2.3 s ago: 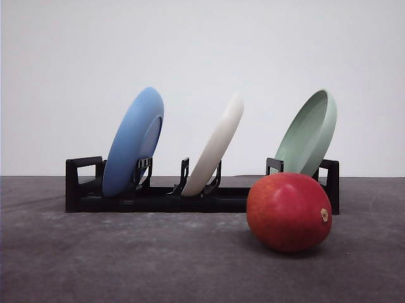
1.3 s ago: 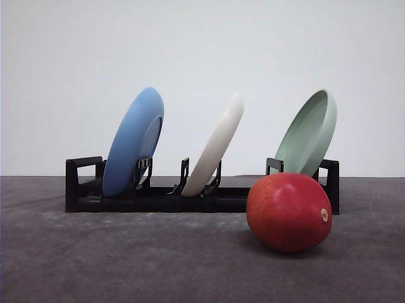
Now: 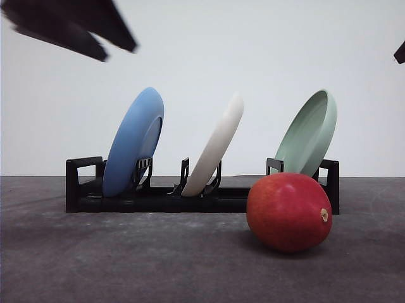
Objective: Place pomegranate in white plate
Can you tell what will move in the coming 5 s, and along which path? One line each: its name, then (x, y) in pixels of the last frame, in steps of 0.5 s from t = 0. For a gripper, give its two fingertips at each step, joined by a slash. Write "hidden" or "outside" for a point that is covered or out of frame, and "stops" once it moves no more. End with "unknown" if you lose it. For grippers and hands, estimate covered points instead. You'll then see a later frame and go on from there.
white plate: (213, 144) (213, 144) (213, 144) (213, 144) (212, 144) (211, 127) (201, 80) (169, 59) (123, 103) (102, 165) (119, 208)
robot's left gripper: (125, 59)/(142, 52) (206, 86)/(228, 85) (235, 116)/(256, 119) (237, 133)/(253, 134) (243, 141)/(244, 141) (240, 113)/(241, 113) (228, 42)/(229, 42) outside (128, 58)/(129, 58) (91, 181)/(91, 182) (107, 237)/(106, 239)

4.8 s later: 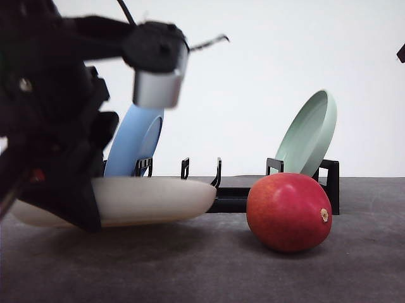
white plate: (113, 202) (122, 219) (119, 236) (116, 242) stops
red pomegranate: (289, 212) (289, 212) (289, 212) (289, 212) (289, 212) (289, 212) (289, 212) (290, 213) (294, 162) (238, 179) (178, 196)
robot's left gripper: (100, 228)/(100, 229) (117, 239)/(115, 243) (112, 215)/(90, 262) (73, 81)/(94, 68) outside/(16, 74) outside/(9, 72) outside/(9, 72) outside/(10, 71) outside/(13, 68) stops
robot's right gripper: (399, 52)/outside (399, 52)/outside (399, 52)/outside (399, 52)/outside (389, 47)/outside (316, 83)/(344, 103) (259, 161)/(300, 174) (251, 216)/(295, 223) (255, 174)/(288, 181) (143, 168)/(180, 176) (101, 209)/(141, 211)

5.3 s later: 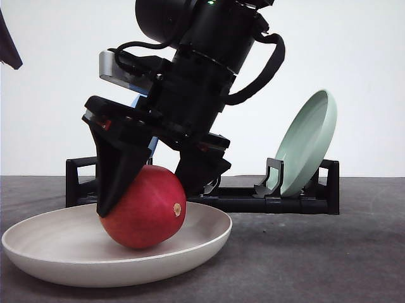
robot's left gripper: outside/(14, 67) outside/(14, 67) outside/(14, 67) outside/(14, 67) outside outside outside outside outside stops
robot's right gripper: (98, 213)/(141, 215) (88, 211)/(145, 214) (150, 130)/(195, 141) (271, 149)/(309, 157) (337, 118)/(339, 119) (336, 117)/(337, 117) (331, 108)/(332, 109) (331, 108)/(331, 108) (331, 108)/(331, 108) (326, 99)/(327, 100) (330, 99)/(331, 99)

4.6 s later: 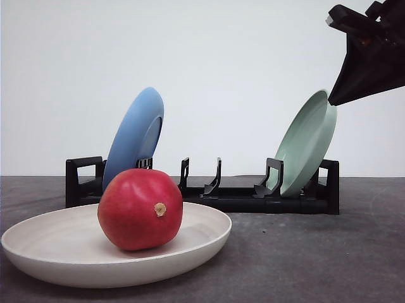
robot's right gripper: (326, 99)/(327, 99) (361, 86)/(362, 86) outside outside stops

